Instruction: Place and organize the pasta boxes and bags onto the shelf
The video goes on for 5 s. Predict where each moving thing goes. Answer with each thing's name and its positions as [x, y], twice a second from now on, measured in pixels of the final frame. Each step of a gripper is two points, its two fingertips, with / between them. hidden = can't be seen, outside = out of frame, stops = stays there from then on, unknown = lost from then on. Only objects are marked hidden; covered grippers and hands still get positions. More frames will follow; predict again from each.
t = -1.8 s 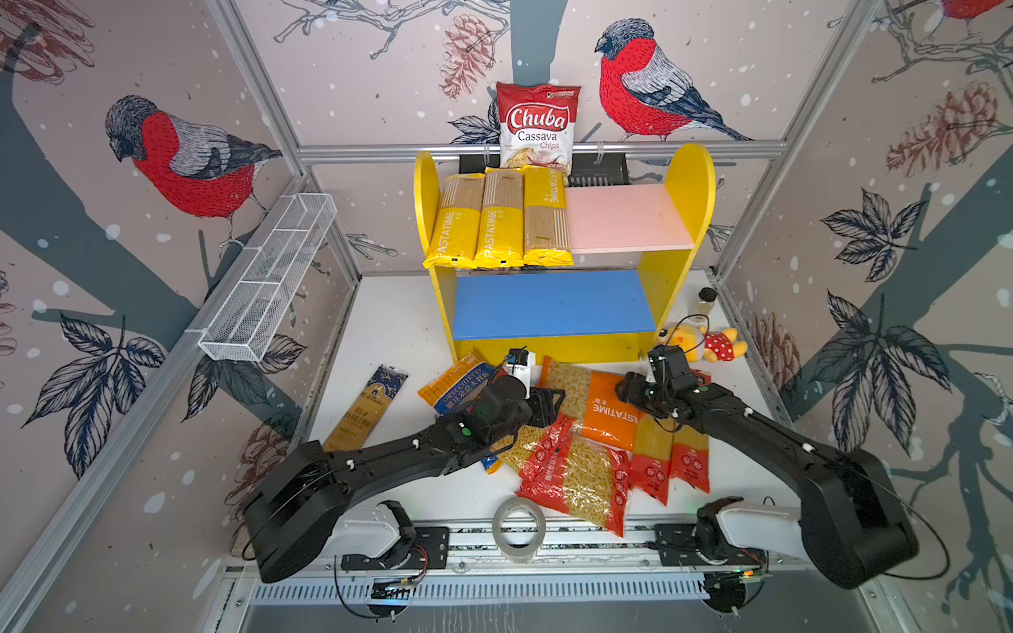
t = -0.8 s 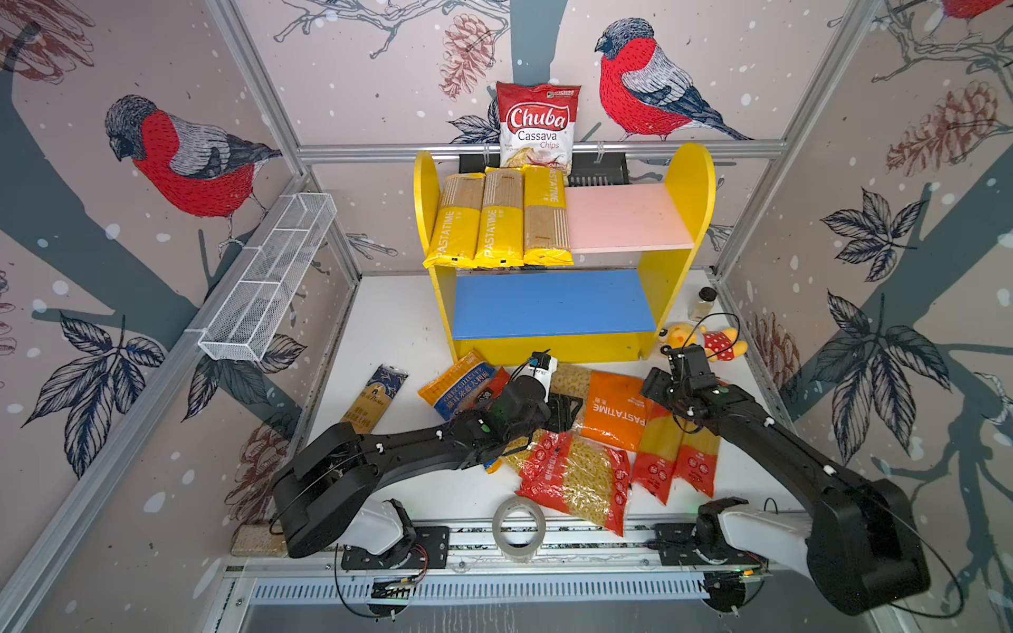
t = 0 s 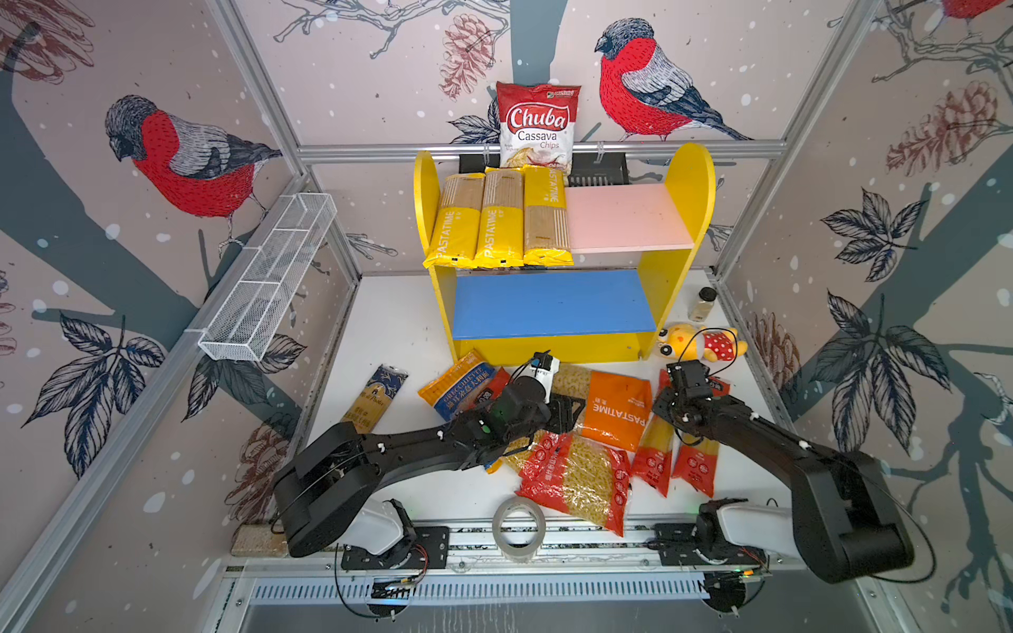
red spaghetti bag: [658, 432] [639, 416] [600, 407] [599, 411] [599, 415] [598, 417] [596, 413] [587, 397] [575, 378] [574, 365] [577, 333]
robot's left gripper: [563, 398]/[584, 403] [567, 396]/[588, 401] [564, 390]/[586, 397] [566, 394]/[589, 399] [581, 409]/[597, 412] [584, 414]/[593, 415] [583, 412]/[588, 413] [562, 390]/[576, 391] [560, 365]/[577, 369] [580, 348]/[584, 350] [585, 323]/[589, 325]
robot's right gripper: [660, 405]/[673, 413] [643, 387]/[651, 391] [597, 378]/[607, 382] [608, 383]/[627, 395] [604, 423]/[616, 431] [598, 426]/[607, 433] [594, 426]/[598, 429] [588, 412]/[590, 413] [580, 396]/[580, 395] [576, 388]/[578, 384] [582, 391]/[585, 380]

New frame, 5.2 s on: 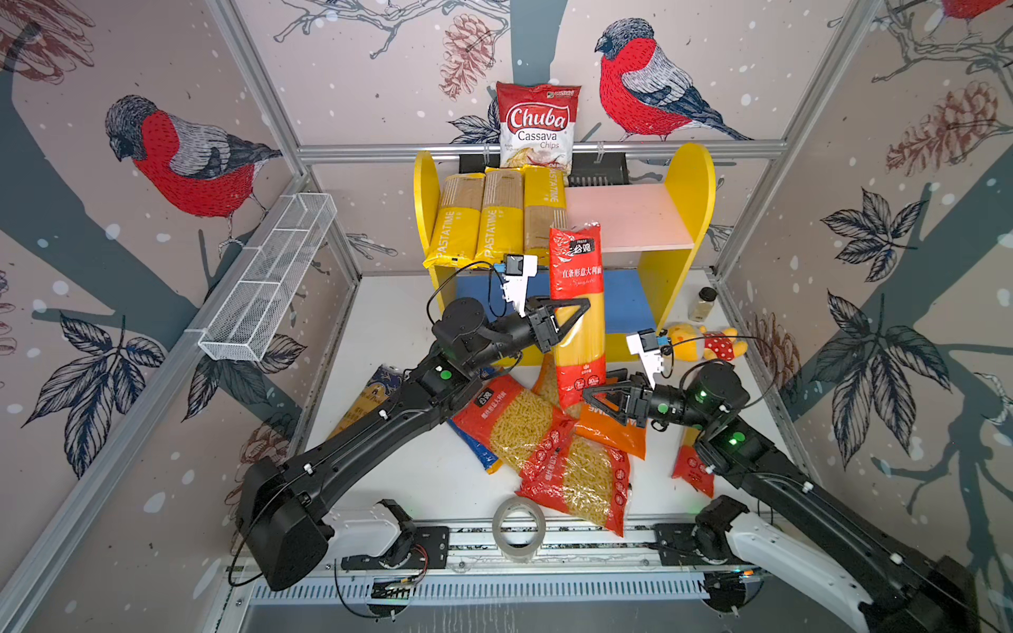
red spaghetti bag: [578, 315] [583, 300] [592, 251] [601, 215] [594, 212] stops
robot's left gripper: [584, 300]/[589, 302] [590, 286]/[594, 288] [583, 268]/[596, 273] [546, 295]/[563, 300] [528, 327]/[546, 330] [535, 335]/[552, 336] [540, 339]/[557, 340] [553, 357]/[573, 364] [579, 387]/[600, 397] stops
robot's right gripper: [584, 391]/[584, 380] [591, 366]/[590, 363] [591, 322]/[590, 320] [598, 249]/[599, 252] [590, 243]/[592, 251] [593, 248]/[596, 255] [593, 248]/[598, 259] [615, 305]/[622, 312] [646, 375]/[671, 392] [692, 394]/[724, 425] [691, 403]/[711, 424]

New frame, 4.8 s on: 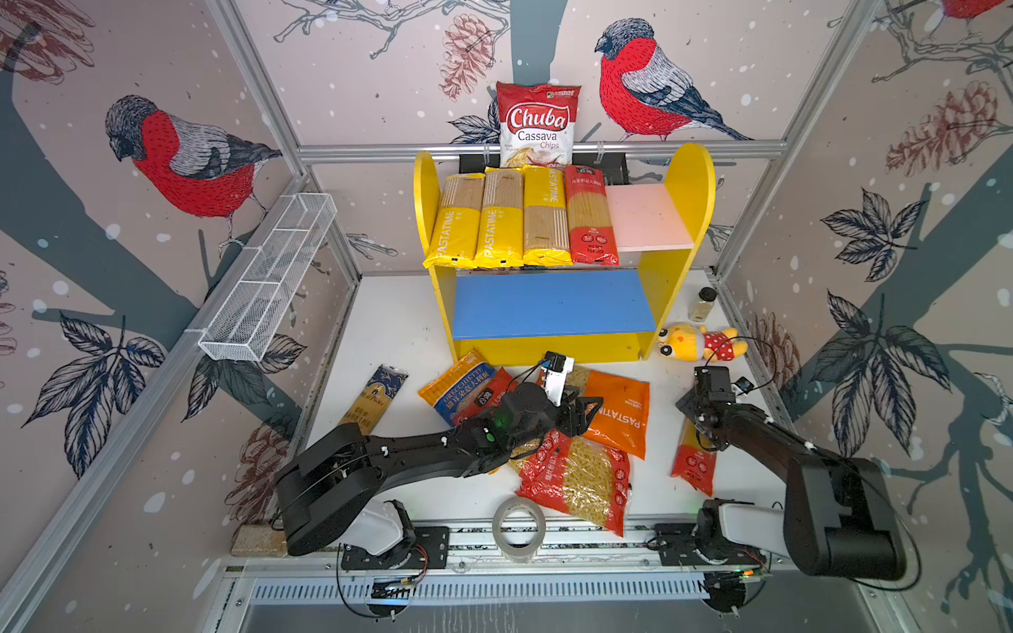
red spaghetti bag: [700, 432] [681, 423] [660, 411] [661, 412] [665, 415] [663, 409] [660, 414] [627, 405] [581, 398] [558, 399] [551, 400]
robot's left gripper: [581, 390]/[602, 400] [579, 389]/[601, 399] [578, 384]/[600, 394] [595, 398]/[617, 410] [596, 400]/[618, 411] [588, 395]/[610, 404] [576, 382]/[599, 390] [550, 366]/[572, 369] [550, 364]/[574, 365] [542, 365]/[551, 364] [537, 366]/[540, 366]
robot's right gripper: [690, 406]/[718, 432] [683, 403]/[695, 415] [667, 396]/[676, 403] [648, 375]/[659, 381] [655, 396]/[687, 416] [655, 399]/[670, 407] [655, 404]/[665, 410] [620, 394]/[629, 395] [572, 388]/[581, 385] [541, 391]/[558, 383] [552, 386]/[573, 377]

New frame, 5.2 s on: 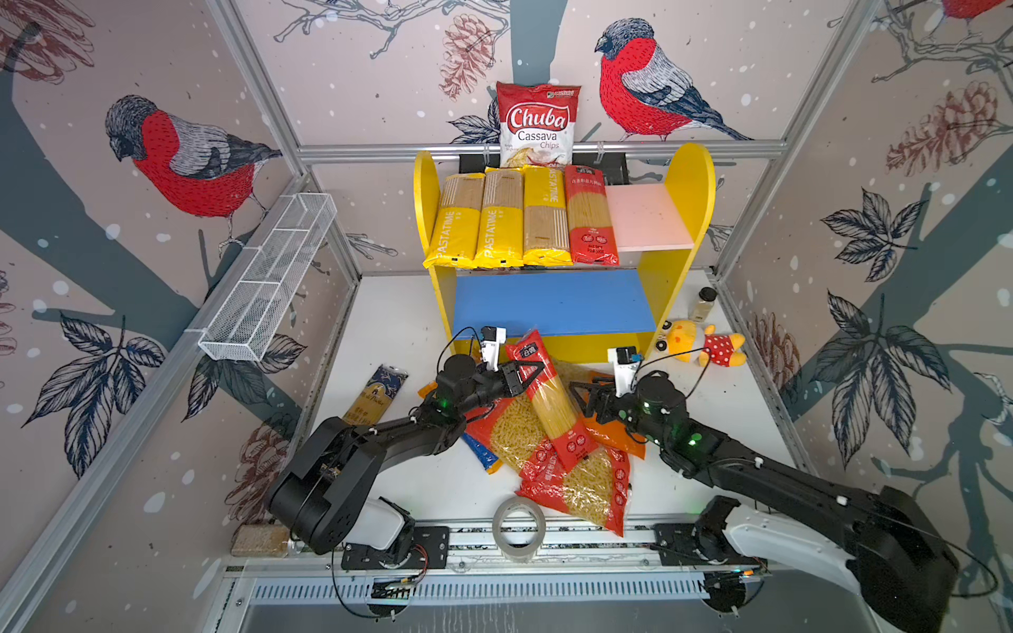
red spaghetti bag: [551, 400] [554, 385] [537, 330] [530, 301] [544, 295] [549, 292] [552, 286] [564, 265] [618, 220] [633, 210] [627, 210]
robot's left gripper: [540, 366]/[543, 365] [544, 351]/[548, 353] [529, 300]/[534, 303] [515, 267]/[521, 268] [526, 260]/[531, 260] [533, 254]/[537, 254] [534, 247]/[538, 247] [532, 237]/[545, 237] [534, 242]/[548, 242] [532, 283]/[547, 284] [534, 287]/[551, 289]
robot's right gripper: [570, 385]/[591, 380] [596, 373]/[615, 370] [598, 373]/[608, 365] [601, 368]/[601, 355] [592, 347]/[590, 335] [591, 339]/[590, 335] [592, 333]/[590, 330] [608, 304]/[606, 303] [643, 256]/[641, 258] [652, 235]/[651, 239] [641, 230]/[637, 244]

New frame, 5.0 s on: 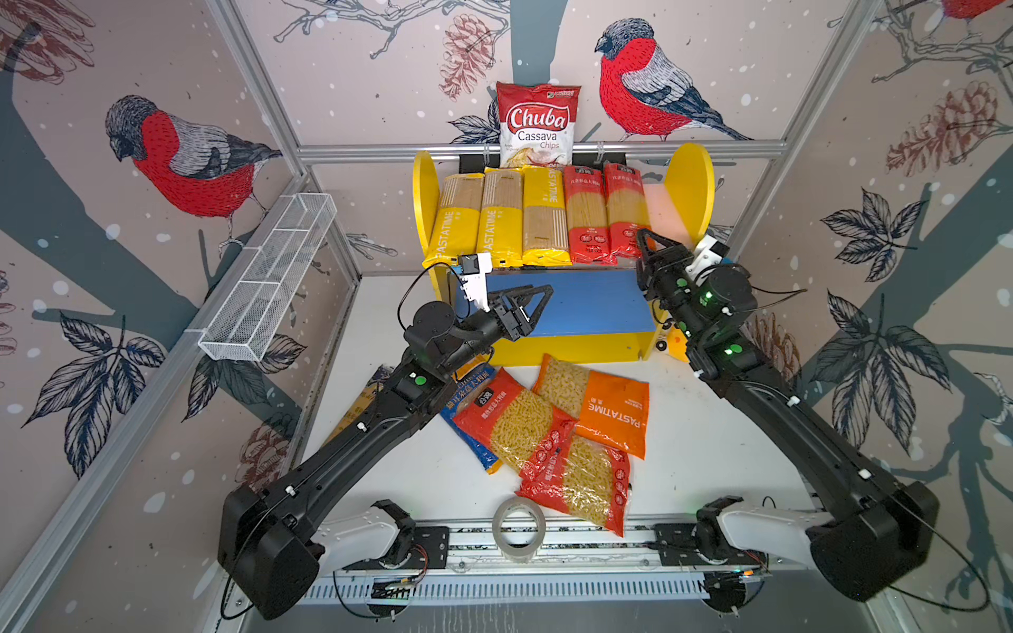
navy and yellow spaghetti bag: [356, 424] [356, 424] [356, 424] [356, 424] [356, 424] [374, 414] [385, 407] [388, 404] [391, 402] [397, 396] [399, 399]
robot's left gripper: [534, 287]/[551, 289] [512, 312]/[533, 315] [441, 363]/[470, 354] [376, 399]/[399, 371] [351, 428]/[369, 395] [380, 411]/[396, 381] [398, 381]/[421, 359] [382, 377]/[414, 362] [384, 382]/[418, 375] [395, 372]/[417, 368] [395, 372]/[406, 370]
robot's right gripper: [641, 230]/[637, 244] [653, 241]/[650, 261] [605, 318]/[612, 328] [551, 365]/[566, 373] [559, 365]/[573, 372] [566, 363]/[580, 370] [560, 361]/[574, 368] [563, 362]/[577, 369] [572, 359]/[586, 366] [570, 361]/[583, 369] [563, 360]/[577, 368]

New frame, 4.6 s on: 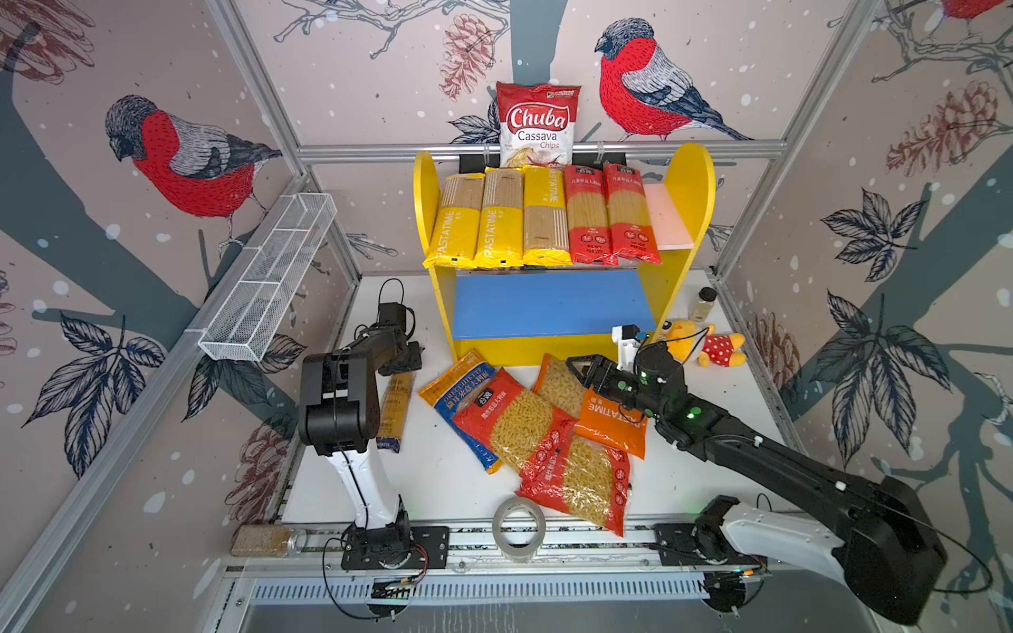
navy and yellow spaghetti bag: [397, 396] [400, 400] [410, 398] [428, 388] [462, 394] [473, 386] [487, 379] [505, 374] [533, 363] [553, 340] [558, 334]
robot's left gripper: [396, 370]/[414, 367] [394, 371]/[405, 368] [388, 355]/[399, 351] [405, 349]/[416, 345] [446, 350]/[457, 346] [462, 342]/[473, 339] [473, 336]/[486, 333] [468, 321]/[496, 316] [495, 341]/[522, 345] [534, 331]/[549, 341] [555, 325]/[561, 331]
robot's right gripper: [568, 361]/[582, 369] [561, 357]/[575, 365] [541, 371]/[557, 375] [496, 408]/[514, 397] [461, 424]/[482, 405] [467, 409]/[481, 399] [484, 402]/[490, 397] [494, 405]/[499, 401] [531, 393]/[534, 388] [552, 371]/[553, 365] [555, 371]/[555, 365]

